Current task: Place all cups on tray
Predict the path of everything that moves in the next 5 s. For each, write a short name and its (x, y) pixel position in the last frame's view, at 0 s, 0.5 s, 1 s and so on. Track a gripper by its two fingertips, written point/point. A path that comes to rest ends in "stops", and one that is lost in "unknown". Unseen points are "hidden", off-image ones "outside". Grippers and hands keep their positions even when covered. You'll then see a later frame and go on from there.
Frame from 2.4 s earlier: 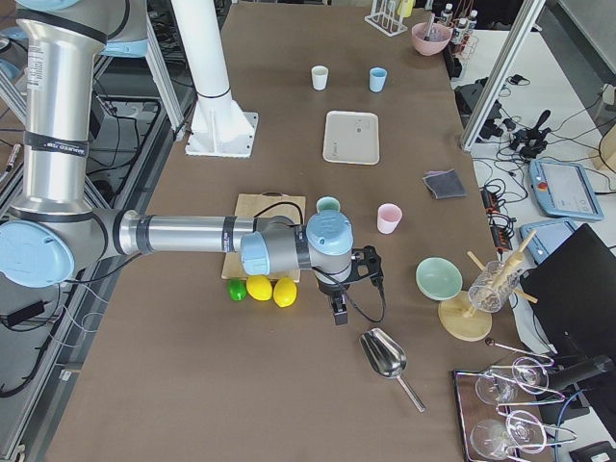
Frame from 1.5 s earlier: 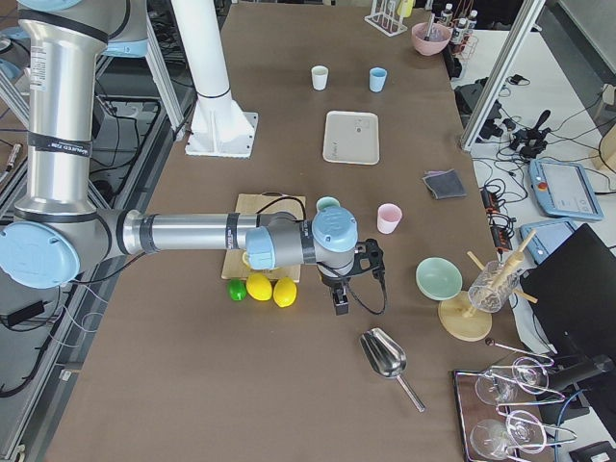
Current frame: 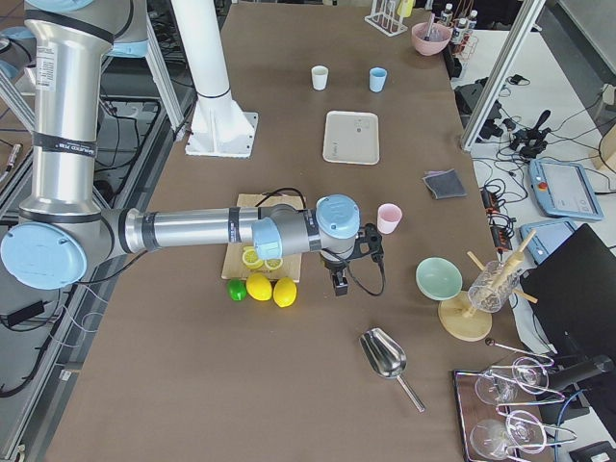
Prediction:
green cup: hidden hidden (328, 212) (328, 212) (328, 212) (329, 209) (336, 180) (342, 155) (341, 148) stops
robot's left gripper: outside/(335, 3) outside/(337, 2) outside/(341, 4) outside/(341, 5) outside/(342, 6) (343, 21)/(342, 28) (336, 48)/(337, 54) (328, 62)/(327, 69) (320, 64)/(319, 71) (320, 71)/(320, 73) (333, 84)/(333, 84)
robot's right gripper: (330, 259)/(338, 290) (328, 217)/(331, 245) (324, 198)/(324, 222) (326, 200)/(326, 221) (326, 209)/(326, 225) (327, 214)/(327, 215) (339, 180)/(339, 181) (341, 155)/(341, 156) (340, 150)/(340, 151) stops

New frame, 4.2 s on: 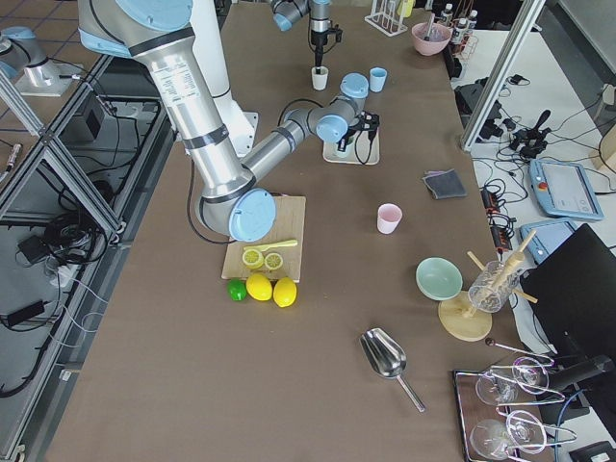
cream cup: (320, 78) hidden hidden hidden (344, 114) (344, 114) (344, 114) (344, 114) hidden hidden hidden
pink cup: (389, 218) (389, 218) (389, 218) (389, 218) (389, 218) (389, 218) (389, 218) (389, 218) (385, 191) (380, 162) (374, 139)
robot's left gripper: (320, 66)/(318, 72) (324, 76)/(324, 76) (338, 93)/(338, 93) (343, 103)/(343, 103) (348, 96)/(349, 101) (363, 60)/(363, 70) (374, 42)/(372, 53) (378, 37)/(375, 48) (380, 43)/(378, 54) (380, 55)/(378, 65) (377, 70)/(376, 74)
robot's right gripper: (341, 149)/(341, 150) (343, 148)/(343, 149) (339, 145)/(339, 146) (341, 140)/(340, 148) (365, 143)/(361, 164) (385, 182)/(384, 205) (388, 208)/(387, 230) (385, 219)/(384, 237) (386, 201)/(386, 202) (383, 159)/(383, 160) (370, 140)/(370, 141)

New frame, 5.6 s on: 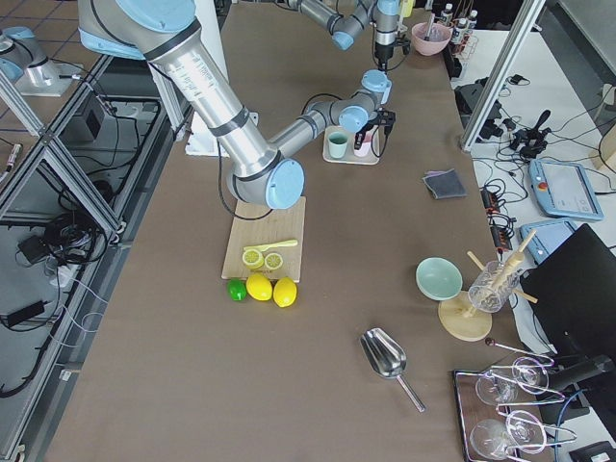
blue cup: (382, 91) (376, 100) (369, 109) (363, 117) stops
robot's left gripper: (382, 80)/(382, 81) (370, 100)/(370, 100) (364, 107)/(364, 110) (377, 75)/(377, 84) (378, 32)/(375, 41) (368, 4)/(362, 13) (352, 1)/(348, 10) outside/(349, 1) outside stops
robot's right gripper: (358, 144)/(357, 147) (367, 134)/(363, 150) (373, 135)/(368, 155) (380, 140)/(375, 160) (388, 174)/(387, 197) (382, 226)/(386, 253) (367, 263)/(373, 292) (361, 271)/(367, 301) (360, 273)/(367, 304) (360, 269)/(368, 299) (360, 267)/(368, 297)

